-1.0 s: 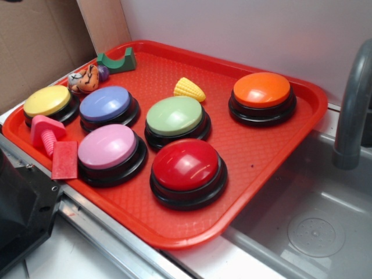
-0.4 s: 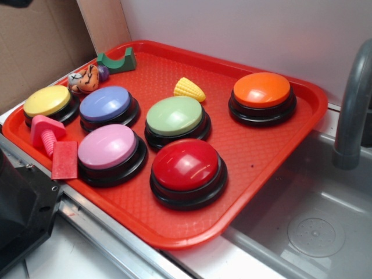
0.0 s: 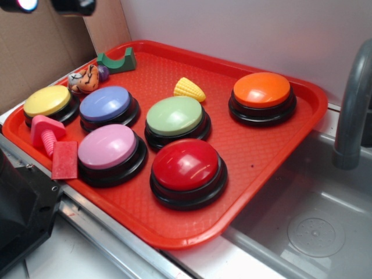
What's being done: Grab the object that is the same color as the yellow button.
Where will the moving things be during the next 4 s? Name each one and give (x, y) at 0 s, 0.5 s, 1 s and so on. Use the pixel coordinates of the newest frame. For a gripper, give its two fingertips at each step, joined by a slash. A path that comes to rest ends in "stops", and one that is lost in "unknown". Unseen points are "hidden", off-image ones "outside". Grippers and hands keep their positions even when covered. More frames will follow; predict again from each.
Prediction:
yellow toy corn: (189, 90) (189, 90) (189, 90) (193, 89) (196, 88) (198, 88) (200, 86) (183, 74) (149, 35)
robot's right gripper: (36, 15)/(82, 16) (88, 31)/(139, 23) (144, 58)/(189, 43) (174, 82)/(215, 69) (180, 103)/(220, 93) (182, 104)/(220, 94) (185, 99)/(217, 93) (170, 90)/(202, 93) (143, 41)/(176, 42)

